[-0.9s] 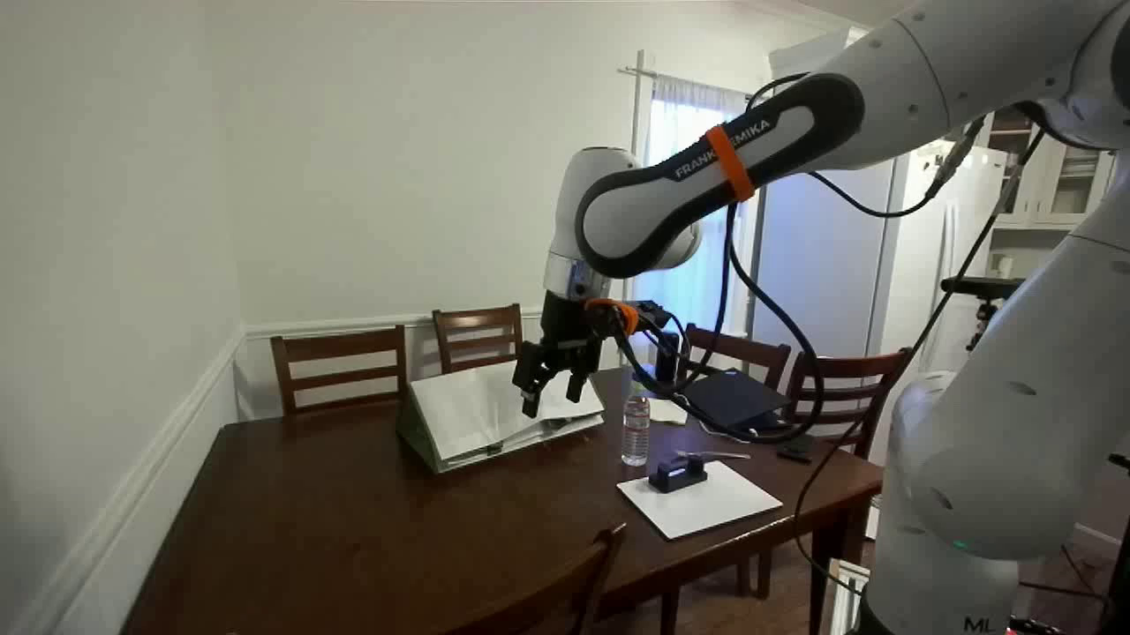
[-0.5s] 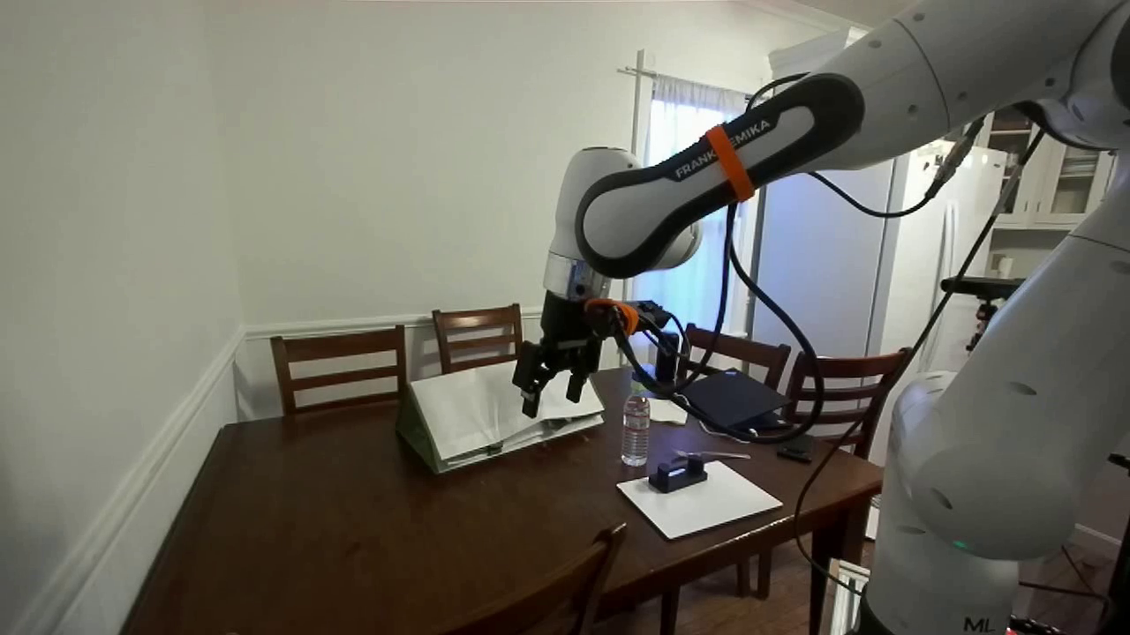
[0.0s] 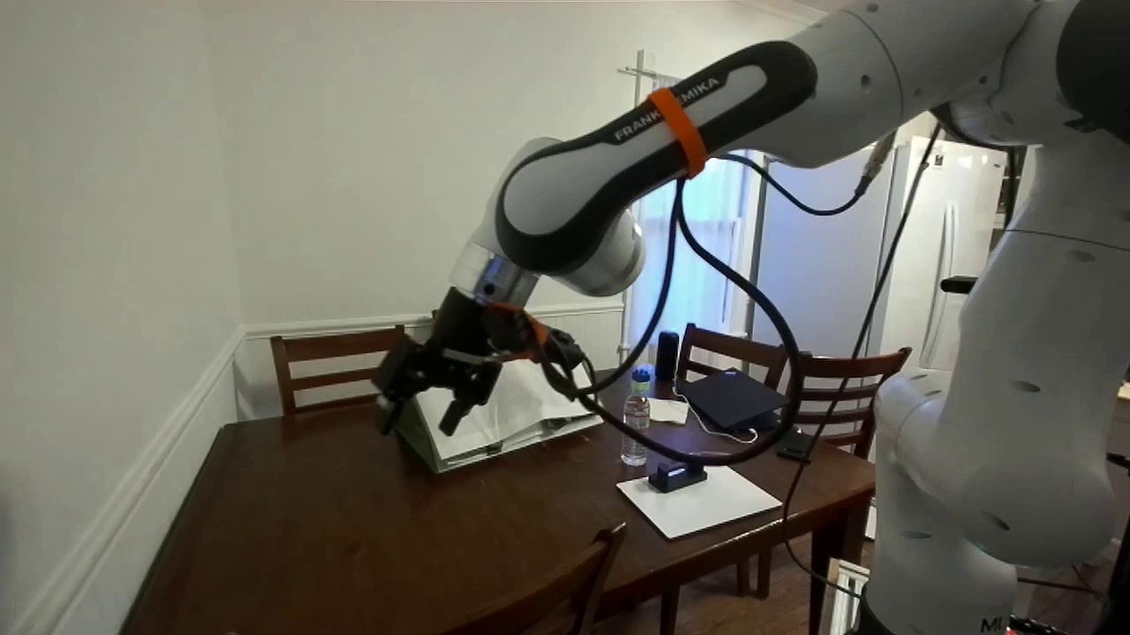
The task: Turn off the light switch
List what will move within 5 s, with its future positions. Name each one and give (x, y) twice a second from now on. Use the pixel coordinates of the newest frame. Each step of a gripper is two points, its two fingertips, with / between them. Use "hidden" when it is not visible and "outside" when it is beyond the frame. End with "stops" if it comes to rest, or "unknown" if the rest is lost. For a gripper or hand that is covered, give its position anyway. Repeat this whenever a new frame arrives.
gripper: (445, 430)/(386, 429) (244, 472)/(149, 443) (153, 528)/(53, 481) (149, 536)/(49, 490) (110, 583)/(9, 528) (51, 591)/outside (12, 610)/outside outside outside outside outside

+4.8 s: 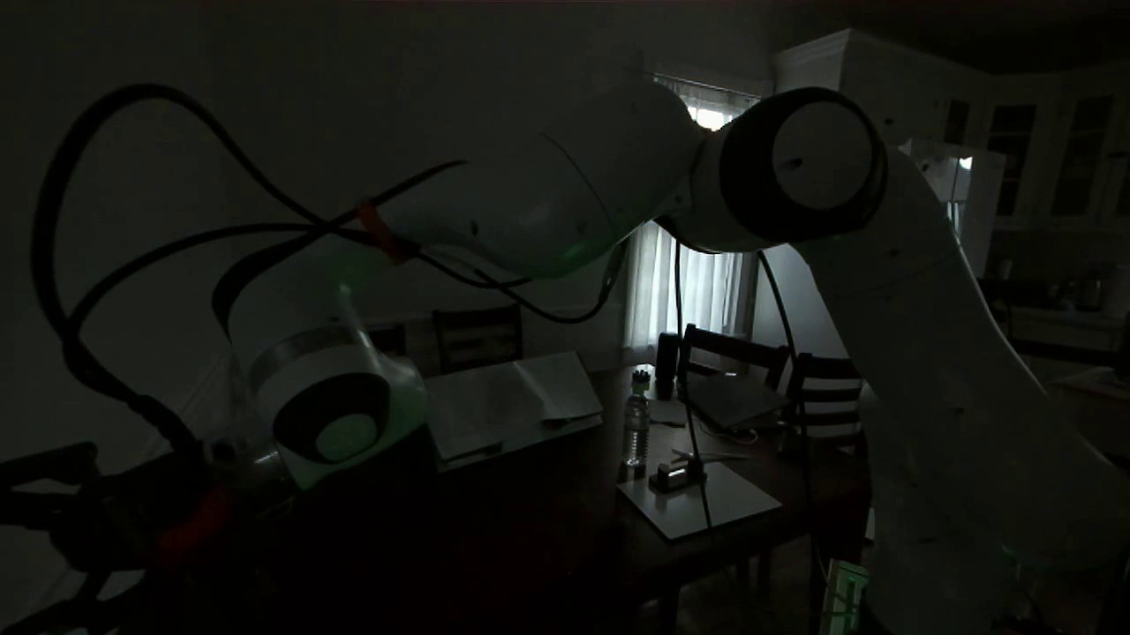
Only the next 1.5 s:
gripper: outside (72, 543)/outside (200, 532)/(78, 490) (315, 386)/(234, 367)

